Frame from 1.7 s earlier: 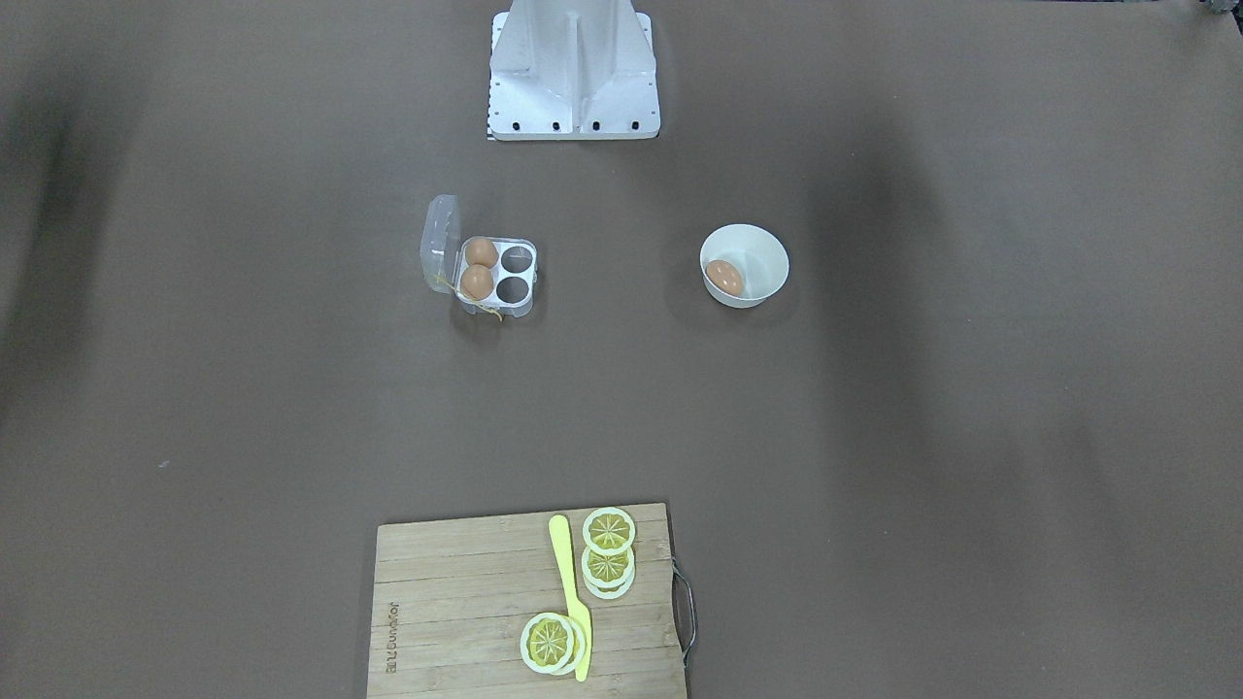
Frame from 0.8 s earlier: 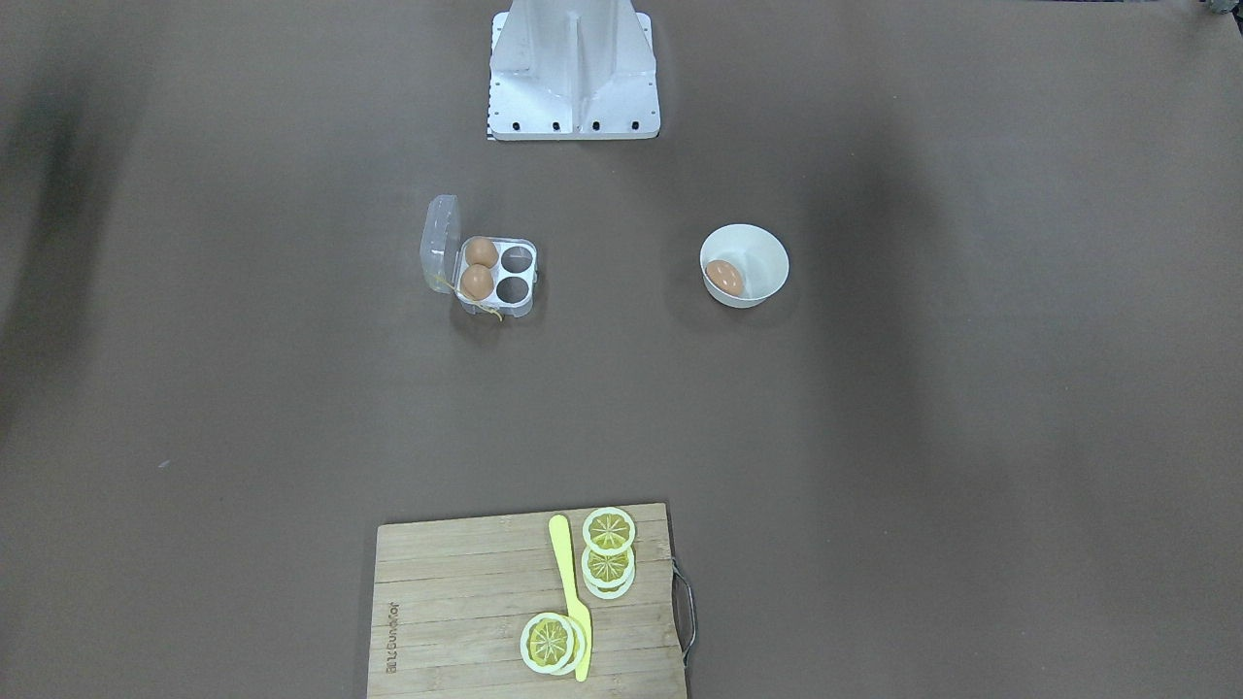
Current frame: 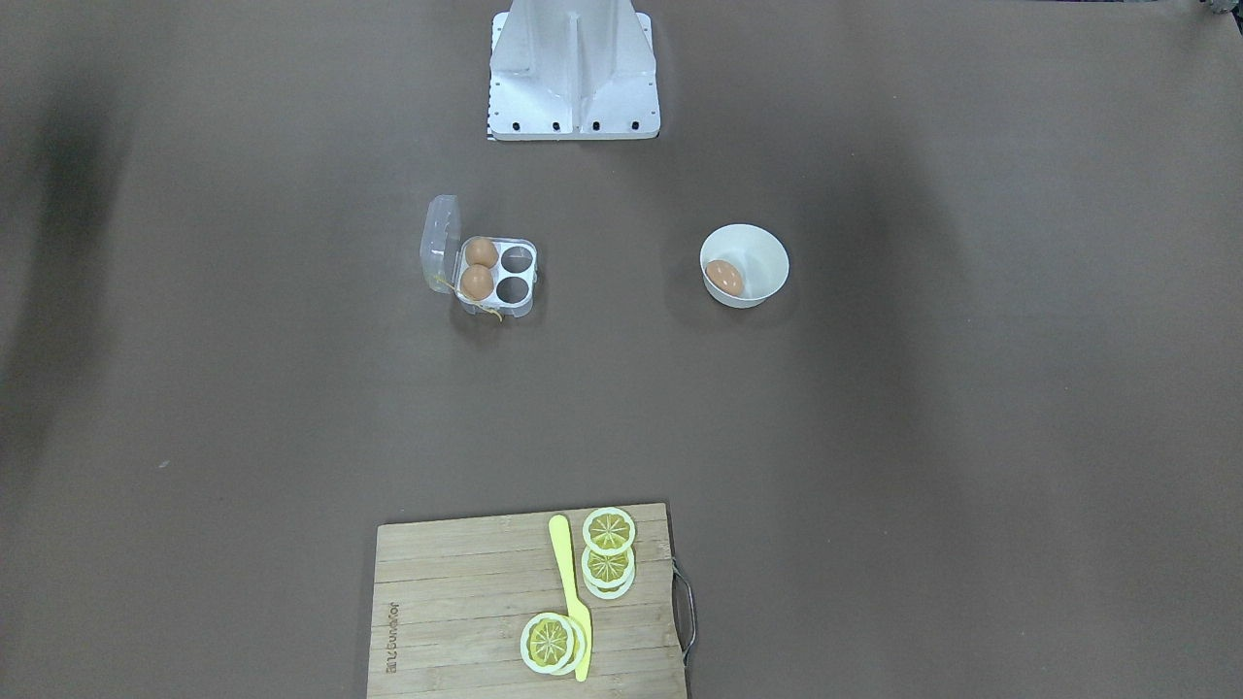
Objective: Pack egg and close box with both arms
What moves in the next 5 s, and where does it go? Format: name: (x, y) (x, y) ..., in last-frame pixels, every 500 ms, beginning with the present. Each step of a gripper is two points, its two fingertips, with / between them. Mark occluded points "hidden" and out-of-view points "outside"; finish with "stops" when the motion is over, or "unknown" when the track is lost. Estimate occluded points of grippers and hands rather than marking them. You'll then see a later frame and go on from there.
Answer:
robot's left gripper: outside outside/(1191, 255) (1067, 254)/(1012, 274) (890, 248)/(837, 276) (800, 228)/(752, 257) (776, 237)/(733, 264) (769, 249)/(729, 273) (761, 263)/(723, 286) (753, 266)/(716, 287) (749, 268)/(717, 286) (741, 267)/(716, 279)

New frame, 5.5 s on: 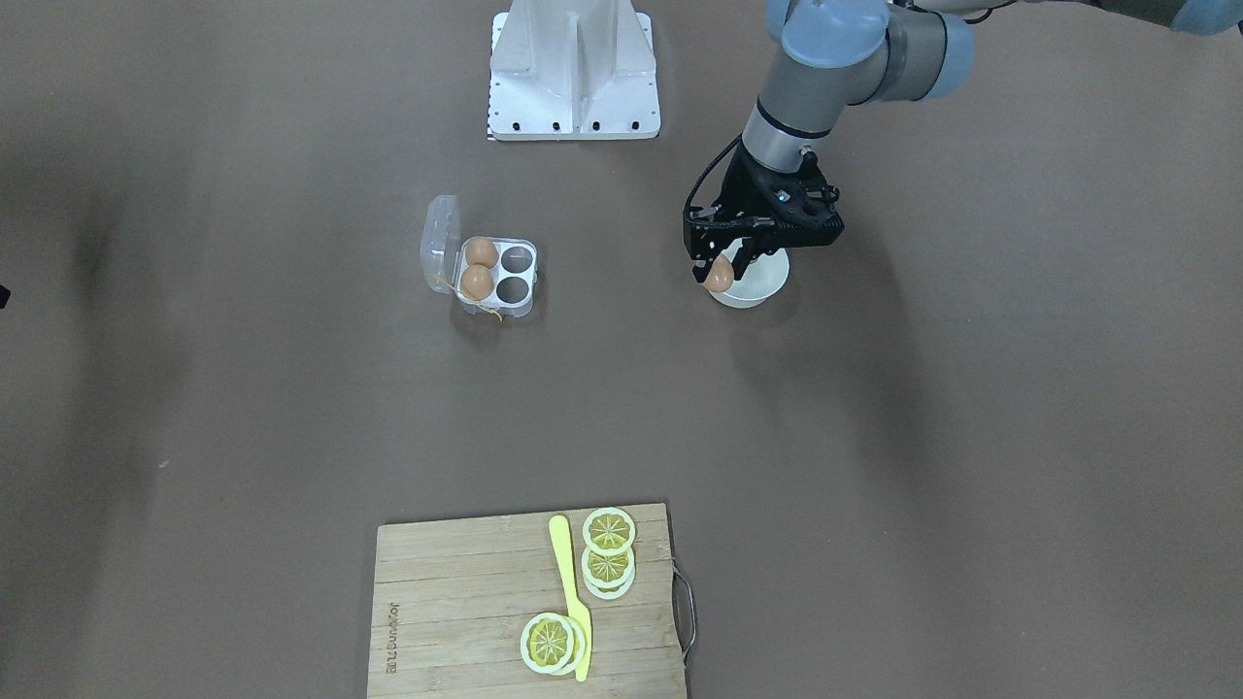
brown egg: (719, 276) (648, 274) (577, 272) (534, 250) (508, 232) (504, 236) (511, 248) stops
robot's left gripper: (734, 279)/(702, 282) (647, 276)/(613, 262) (582, 284)/(554, 262) (536, 274)/(513, 247) (511, 247)/(489, 221) (507, 250)/(485, 223) (507, 251)/(485, 224) (511, 253)/(483, 220) (507, 254)/(482, 223) (545, 294)/(511, 260) (701, 319)/(632, 277)
robot's right gripper: outside outside outside outside outside outside outside outside outside (12, 310)/outside (88, 307)/(11, 316)

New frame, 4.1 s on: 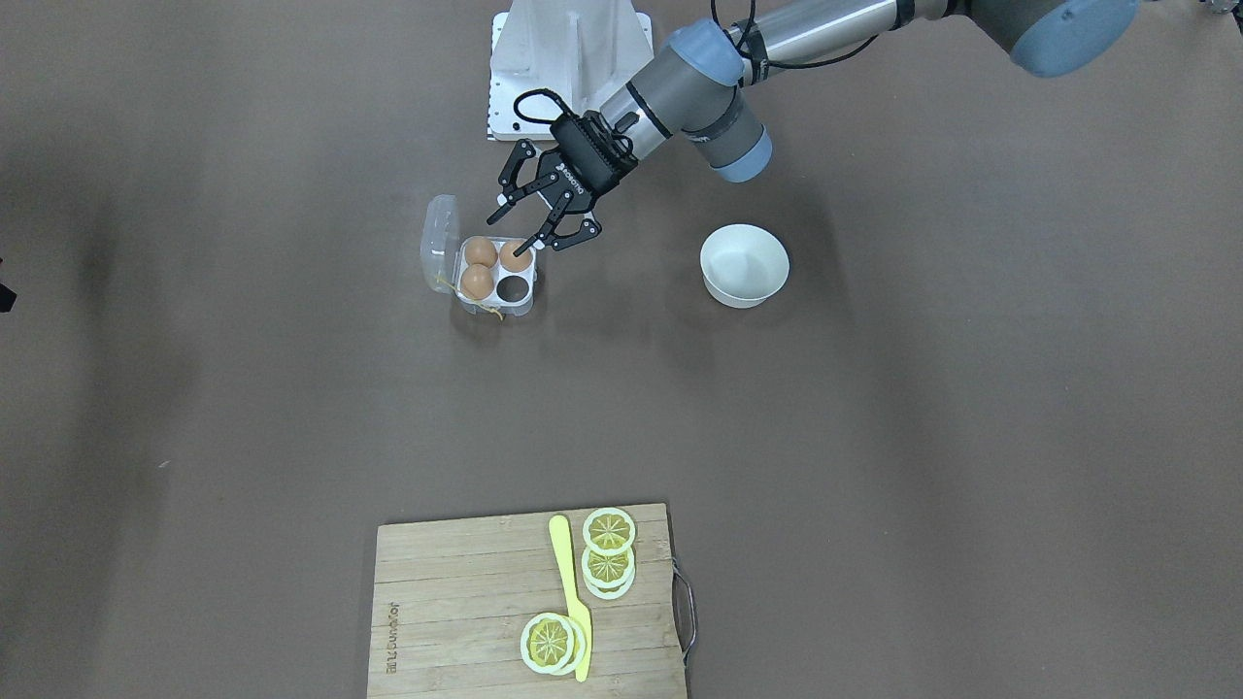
robot's left gripper: (508, 257)/(484, 227) (562, 301)/(519, 262) (742, 323)/(671, 282) (966, 334)/(896, 306) (1140, 341)/(1071, 317) outside/(1176, 321) outside/(1237, 323) outside outside outside outside
robot's right gripper: outside (26, 310)/outside (100, 306)/(24, 315) (198, 290)/(135, 300) (277, 263)/(264, 267) (377, 242)/(377, 242) (457, 227)/(457, 227) (502, 221)/(502, 221) (471, 261)/(461, 262) (349, 320)/(273, 317) (95, 390)/outside

